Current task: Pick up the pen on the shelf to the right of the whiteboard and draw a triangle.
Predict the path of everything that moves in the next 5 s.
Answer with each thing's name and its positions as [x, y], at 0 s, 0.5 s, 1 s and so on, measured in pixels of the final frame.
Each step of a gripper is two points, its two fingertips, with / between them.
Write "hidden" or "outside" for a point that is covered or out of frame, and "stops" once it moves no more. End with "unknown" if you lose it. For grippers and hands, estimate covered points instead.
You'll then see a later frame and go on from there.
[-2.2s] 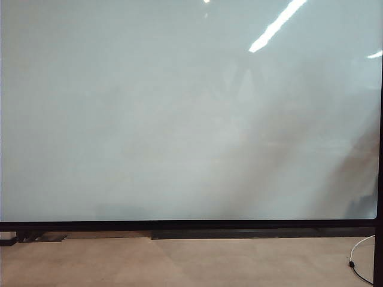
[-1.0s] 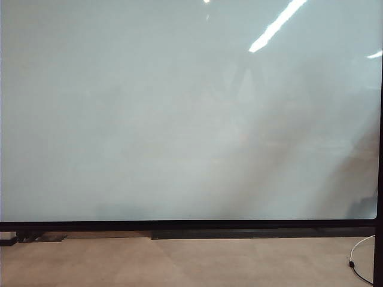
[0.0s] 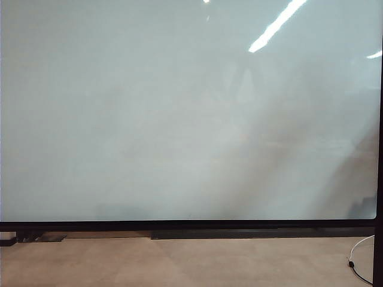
white marker pen with black tip: hidden hidden hidden hidden [317, 35] [248, 58] [215, 72] [217, 74] [218, 77] [218, 80] [212, 83]
robot's right gripper: outside outside outside outside [291, 23]/[295, 24] [225, 53]/[229, 54] [216, 65]/[219, 65] [217, 71]/[221, 71] [222, 73]/[225, 73] [221, 77]/[225, 77] [216, 81]/[220, 82]

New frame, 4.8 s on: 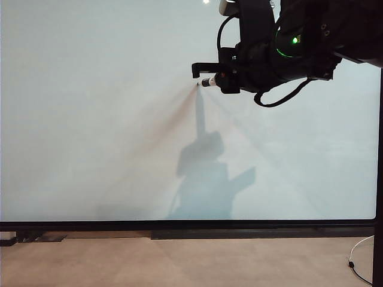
white marker pen with black tip: [214, 81] [210, 88] [203, 99] [193, 112] [177, 124] [162, 136] [157, 144] [158, 149] [166, 153] [175, 154] [186, 153]
robot's right gripper: [217, 80]/[221, 80] [215, 83]/[218, 83] [207, 102]/[210, 103] [198, 110]/[201, 110] [184, 122]/[187, 122] [168, 134]/[171, 134] [160, 145]/[164, 146] [160, 146]/[164, 146] [173, 151]/[176, 151] [182, 153]/[185, 153] [190, 149]/[194, 149]

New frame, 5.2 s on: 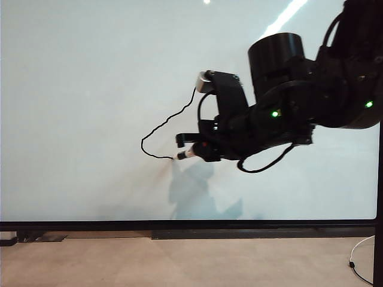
white marker pen with black tip: [190, 153] [203, 152] [211, 153] [223, 154] [245, 156] [263, 157] [268, 146] [254, 109] [232, 77] [220, 61] [219, 56]
robot's right gripper: [196, 150]/[199, 150] [213, 149]/[216, 149] [219, 150]/[222, 150] [229, 148]/[232, 148] [249, 149]/[253, 149] [264, 147]/[267, 147] [272, 136]/[275, 136] [264, 107]/[268, 107] [226, 59]/[229, 59] [221, 48]/[224, 48] [219, 43]/[222, 43]

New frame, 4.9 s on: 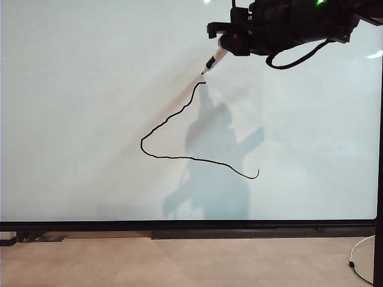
white marker pen with black tip: [219, 55] [217, 64] [218, 66] [221, 68] [228, 75] [236, 86] [241, 93] [238, 99] [244, 111] [249, 127] [253, 140]
robot's right gripper: [219, 41]/[222, 41] [220, 51]/[223, 51] [221, 54]/[225, 54] [225, 55]/[228, 55] [231, 63]/[234, 63] [237, 73]/[240, 73] [241, 79]/[244, 79] [239, 86]/[242, 86] [250, 98]/[253, 98] [251, 113]/[254, 113] [254, 127]/[257, 127]

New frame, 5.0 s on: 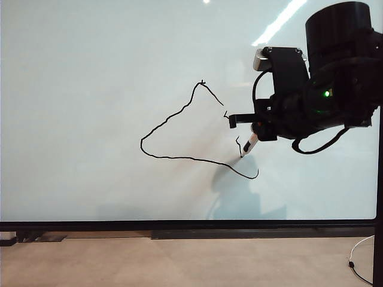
white marker pen with black tip: [253, 140] [258, 151] [261, 142] [292, 103] [356, 106] [381, 115] hidden hidden hidden hidden hidden
robot's right gripper: [254, 127]/[257, 127] [259, 137]/[262, 137] [261, 142]/[264, 142] [288, 88]/[292, 88] [353, 89]/[358, 88] outside outside outside outside outside outside

